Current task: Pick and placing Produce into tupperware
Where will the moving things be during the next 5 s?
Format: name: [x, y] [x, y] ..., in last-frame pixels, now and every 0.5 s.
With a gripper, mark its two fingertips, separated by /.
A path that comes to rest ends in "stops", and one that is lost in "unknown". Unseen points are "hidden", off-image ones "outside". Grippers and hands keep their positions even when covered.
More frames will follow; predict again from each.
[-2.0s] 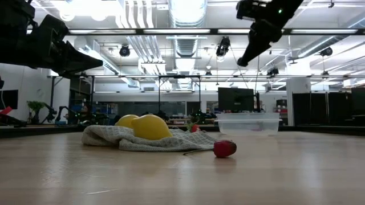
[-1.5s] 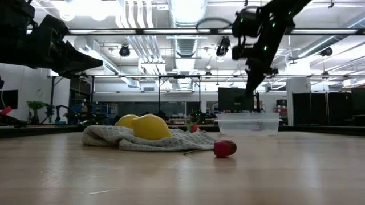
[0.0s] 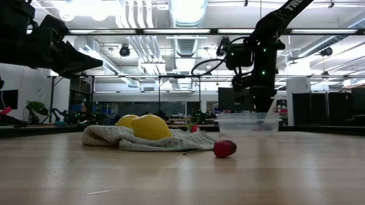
robot's right gripper: [260, 122]/[261, 121] [246, 71]/[247, 75] outside/[248, 9] [252, 21]/[237, 34] [251, 85]/[230, 93] [240, 127]/[222, 127] [232, 126]/[217, 125] [229, 148]/[214, 144] [226, 154]/[213, 148] [223, 159]/[214, 154] [224, 159]/[223, 159]

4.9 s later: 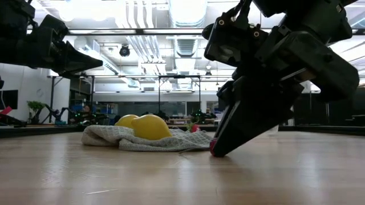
red cherry with stem: [220, 148] [235, 128] [240, 69] [243, 76] [258, 108] [259, 117] [259, 124] [260, 127] [265, 129] stops
robot's right gripper: [224, 159]/[221, 158] [231, 133]/[230, 133] [238, 73]/[238, 72] [241, 76]/[241, 76] [256, 109]/[256, 109] [261, 126]/[262, 126] [258, 125]/[258, 124] [256, 125]/[258, 122] [256, 104]/[257, 103] [255, 51]/[257, 62] [275, 26]/[269, 44]

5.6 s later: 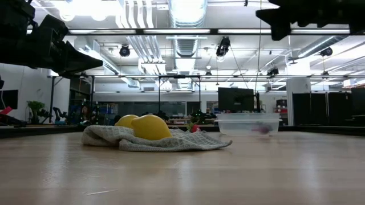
robot's left gripper: [101, 67]/[101, 67] [101, 67]/[101, 67] [103, 43]/[103, 43] [121, 37]/[122, 33] [142, 36]/[150, 33] [135, 65]/[144, 63] [125, 96]/[134, 97] [123, 114]/[133, 117] [125, 123]/[136, 126] [124, 129]/[134, 133] [127, 130]/[133, 132]
robot's right gripper: [266, 1]/[255, 14] [289, 20]/[277, 30] [288, 15]/[277, 25] [282, 18]/[274, 25] [282, 20]/[273, 25] [281, 21]/[273, 24] [282, 21]/[273, 24] [282, 22]/[273, 25] [282, 22]/[273, 25] [280, 24]/[273, 27] [281, 25]/[273, 28]

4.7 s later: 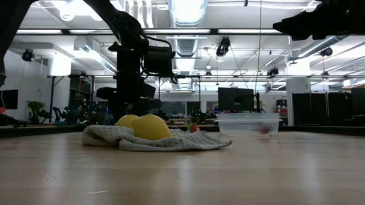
yellow fruit slice: hidden hidden hidden hidden hidden hidden hidden [188, 84] [206, 74] [225, 81] [246, 95]
robot's left gripper: [125, 129]/[135, 133] [128, 131]/[132, 132] [130, 131]/[131, 131] [131, 131]/[134, 132] [131, 131]/[133, 132] [132, 131]/[132, 131] [146, 111]/[146, 111] [194, 80]/[194, 80] [206, 69]/[206, 69] [226, 79]/[226, 79] [246, 94]/[246, 94]

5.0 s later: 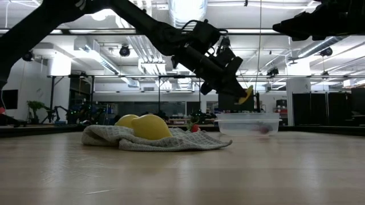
yellow fruit slice: [246, 95] [249, 101] [250, 111] [252, 121] [253, 129] stops
robot's left gripper: [246, 94]/[246, 94] [249, 101]/[249, 101] [248, 101]/[248, 101] [247, 102]/[250, 101] [246, 102]/[250, 100] [227, 86]/[230, 85] [180, 98]/[185, 98] [162, 117]/[167, 118] [166, 126]/[171, 127] [166, 131]/[171, 131] [167, 134]/[173, 134]

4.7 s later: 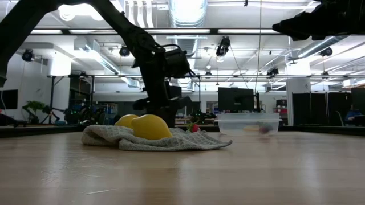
robot's left gripper: [168, 130]/[173, 131] [167, 134]/[172, 135] [171, 134]/[171, 134] [179, 125]/[179, 125] [179, 123]/[179, 123] [181, 122]/[183, 122] [180, 125]/[192, 123] [180, 131]/[192, 130] [180, 134]/[192, 134] [183, 134]/[189, 134] [182, 134]/[186, 134]

